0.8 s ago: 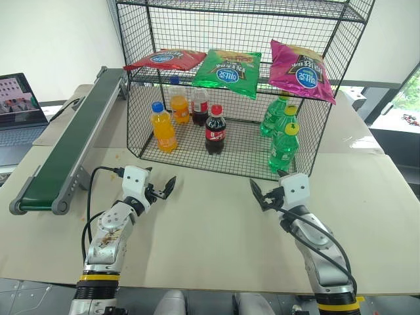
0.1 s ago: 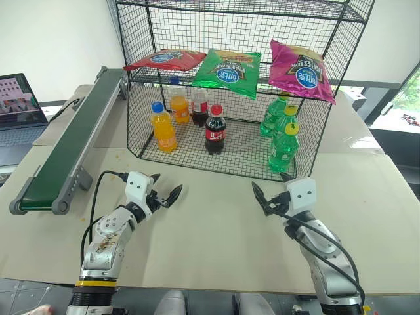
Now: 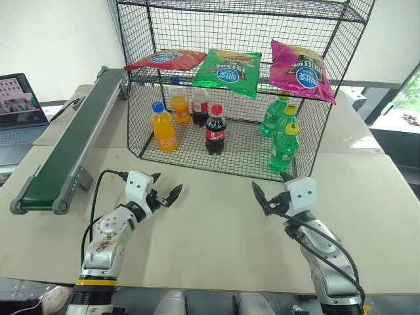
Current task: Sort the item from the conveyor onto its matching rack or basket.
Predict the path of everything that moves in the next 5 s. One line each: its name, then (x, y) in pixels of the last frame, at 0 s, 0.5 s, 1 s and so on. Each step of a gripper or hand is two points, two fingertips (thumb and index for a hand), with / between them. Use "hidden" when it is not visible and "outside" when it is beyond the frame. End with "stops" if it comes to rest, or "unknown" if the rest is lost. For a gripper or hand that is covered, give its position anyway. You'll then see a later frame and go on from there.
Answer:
red chip bag: (168, 60) (168, 60) (37, 38) (110, 75) (100, 89) (91, 103) (80, 120) (64, 145) (68, 136) (77, 118) (87, 100)
left gripper: (161, 173)/(182, 184) (161, 169)/(183, 180) (163, 168)/(184, 179) (157, 170)/(178, 180) (98, 182)/(118, 196) (38, 194)/(58, 212) (7, 198)/(26, 219) (13, 192)/(31, 214) (38, 160)/(51, 177) (67, 122)/(76, 133) (96, 84)/(100, 89)
right gripper: (252, 181)/(280, 173) (253, 180)/(282, 171) (255, 179)/(283, 171) (253, 178)/(282, 168) (225, 181)/(244, 159) (197, 185)/(206, 151) (178, 185)/(182, 143) (178, 183)/(182, 140) (182, 167)/(191, 125) (188, 147)/(203, 107) (194, 128)/(215, 89)
human hand: outside (141, 47)/(158, 81) (33, 35)/(23, 45) (96, 79)/(102, 88) outside outside outside outside outside outside outside

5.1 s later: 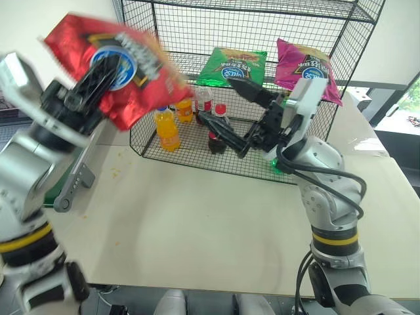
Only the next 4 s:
red chip bag: (118, 70) (154, 71) (164, 28) (173, 63) (173, 56) (175, 51) (176, 55) (177, 58) (177, 60)
left gripper: (116, 55)/(119, 60) (154, 61)/(157, 64) (161, 10)/(165, 14) (160, 67)/(164, 70) (164, 54)/(167, 57) (168, 49)/(172, 52) (166, 75)/(175, 86) (165, 128)/(182, 136) (163, 173)/(185, 182)
right gripper: (198, 114)/(226, 78) (222, 99)/(259, 68) (219, 96)/(256, 64) (219, 95)/(255, 63) (219, 88)/(258, 56) (221, 85)/(261, 54) (226, 108)/(263, 80) (233, 145)/(265, 125) (243, 180)/(272, 168)

